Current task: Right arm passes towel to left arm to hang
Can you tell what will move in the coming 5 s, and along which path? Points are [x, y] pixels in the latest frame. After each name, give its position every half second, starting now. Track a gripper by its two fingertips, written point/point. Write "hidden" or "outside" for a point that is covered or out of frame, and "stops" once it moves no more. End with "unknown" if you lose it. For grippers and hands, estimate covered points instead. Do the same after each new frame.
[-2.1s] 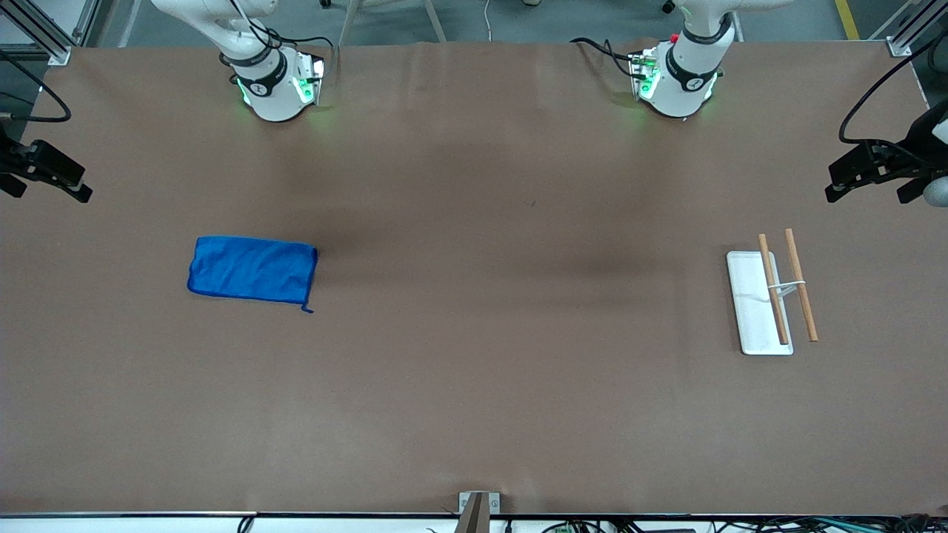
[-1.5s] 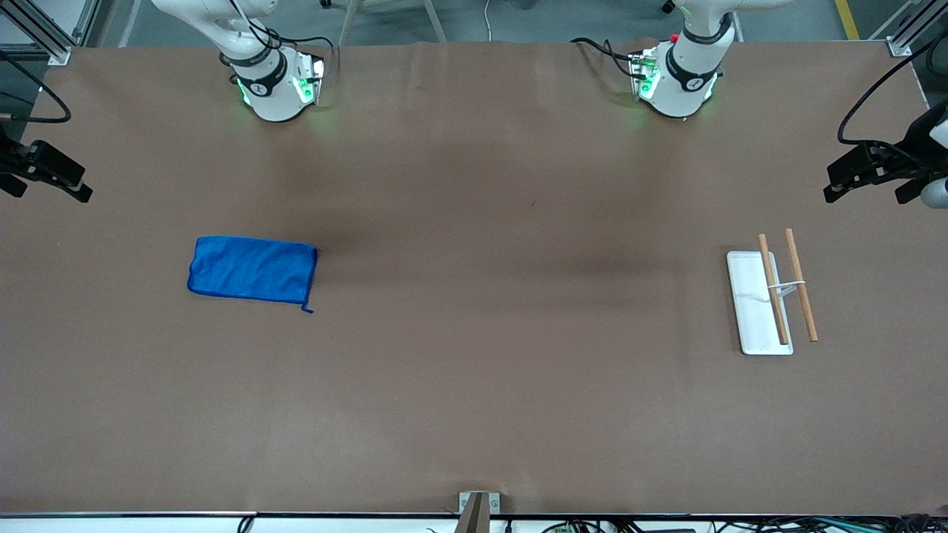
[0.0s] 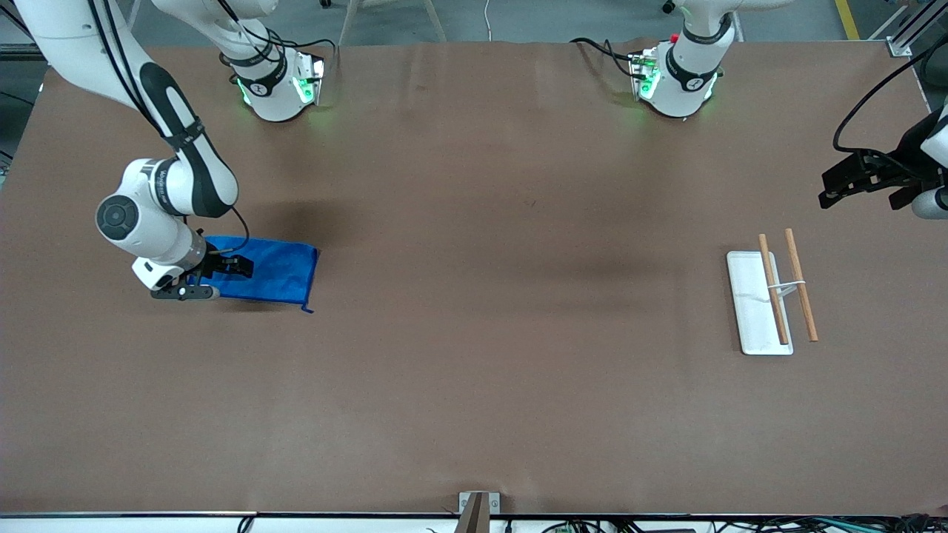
blue towel: [252, 269] [255, 272] [254, 271] [253, 267] [277, 263] [403, 251] [505, 217] [568, 188] [608, 162] [609, 153] [612, 150]
robot's left gripper: [824, 203]/[888, 204] [824, 203]/[888, 204] [824, 203]/[888, 204] [824, 203]/[888, 204] [823, 205]/[887, 205] [813, 211]/[873, 213] [754, 207]/[796, 225] [690, 195]/[715, 215] [644, 188]/[655, 207] [625, 193]/[628, 213] [635, 189]/[628, 213]
robot's right gripper: [209, 274]/[246, 274] [221, 273]/[250, 272] [233, 274]/[238, 274] [216, 262]/[220, 261] [260, 256]/[264, 256] [391, 244]/[394, 243] [507, 202]/[509, 201] [583, 193]/[585, 192] [616, 159]/[618, 158] [622, 150]/[624, 149] [625, 145]/[627, 144]

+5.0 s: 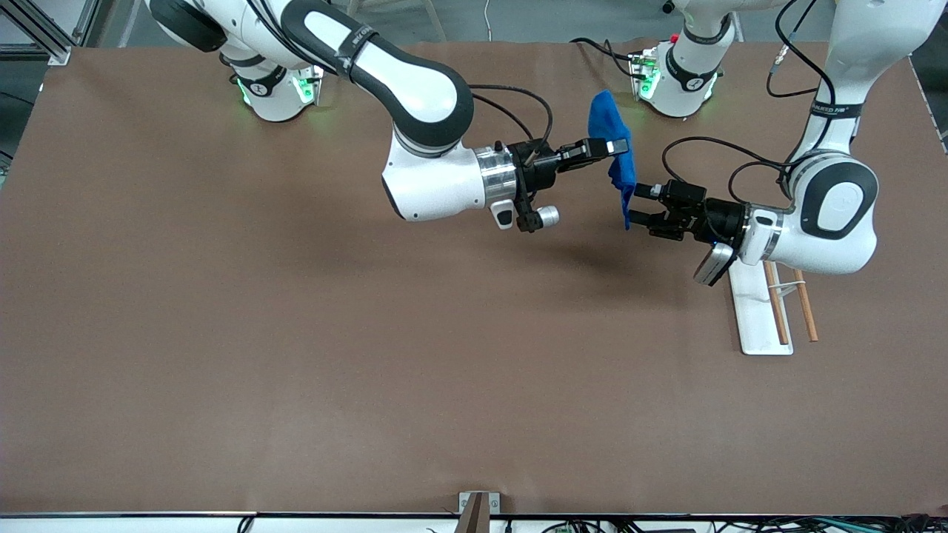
blue towel: [612, 150] [614, 146] [617, 145] [620, 147] [622, 151] [623, 156] [634, 203] [639, 203] [667, 213] [693, 223] [690, 238]
robot's left gripper: [635, 189]/[628, 213] [631, 183]/[615, 208] [635, 172]/[612, 197] [628, 174]/[615, 188] [620, 176]/[619, 178] [623, 177]/[622, 178] [630, 176]/[629, 178] [649, 182]/[648, 183] [666, 192]/[666, 194] [690, 199]/[691, 200] [691, 224]/[693, 224]
robot's right gripper: [625, 145]/[627, 144] [628, 141]/[630, 140] [632, 138]/[634, 137] [634, 138]/[636, 137] [634, 138]/[637, 137] [630, 143]/[642, 139] [582, 164]/[621, 152] [503, 218]/[546, 207] [410, 265]/[457, 256] [281, 258]/[338, 249] [160, 223]/[224, 212]

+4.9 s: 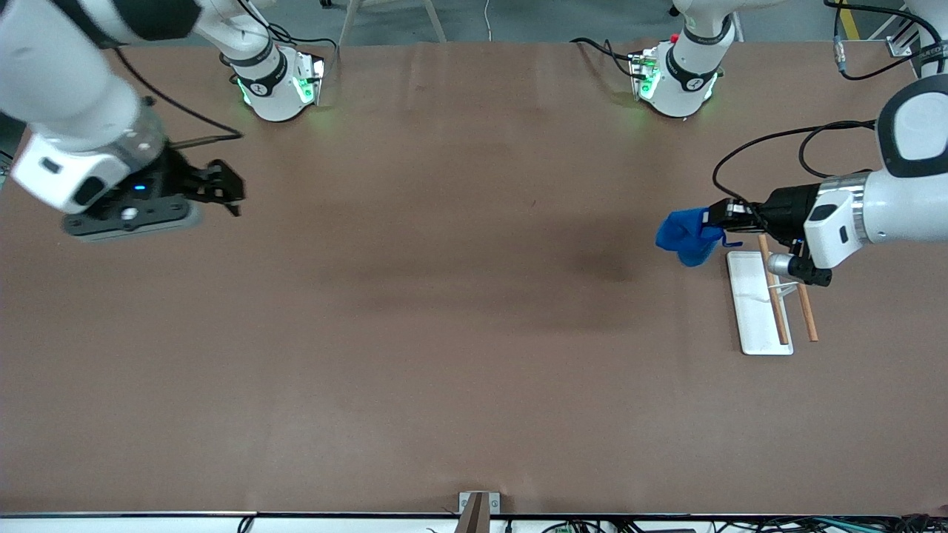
blue towel: [689, 235] [701, 260] [711, 284] [723, 293] [747, 287] [776, 282] [803, 283] [800, 288] [781, 290] stops
robot's left gripper: [692, 220]/[693, 220] [699, 251]/[701, 251] [726, 280]/[729, 279] [749, 286]/[751, 284] [774, 273]/[777, 272] [835, 261]/[838, 261] [866, 262]/[868, 262] [867, 277]/[874, 278] [858, 291]/[903, 295] [851, 280]/[913, 286] [834, 247]/[898, 254]
robot's right gripper: [175, 222]/[239, 211] [108, 235]/[171, 224] [111, 231]/[173, 219] [118, 232]/[181, 219] [57, 238]/[120, 236] [39, 234]/[102, 233] [41, 219]/[104, 219] [62, 219]/[126, 216] [83, 197]/[147, 191] [74, 197]/[138, 193] [73, 197]/[137, 193]

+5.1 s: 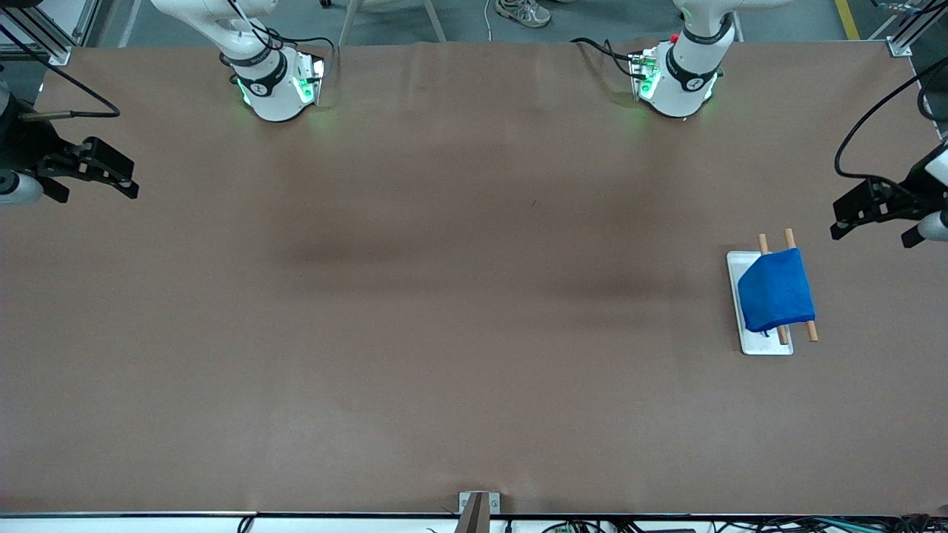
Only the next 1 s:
robot's left gripper: [836, 235]/[901, 242] [831, 203]/[896, 209] [832, 201]/[897, 206]

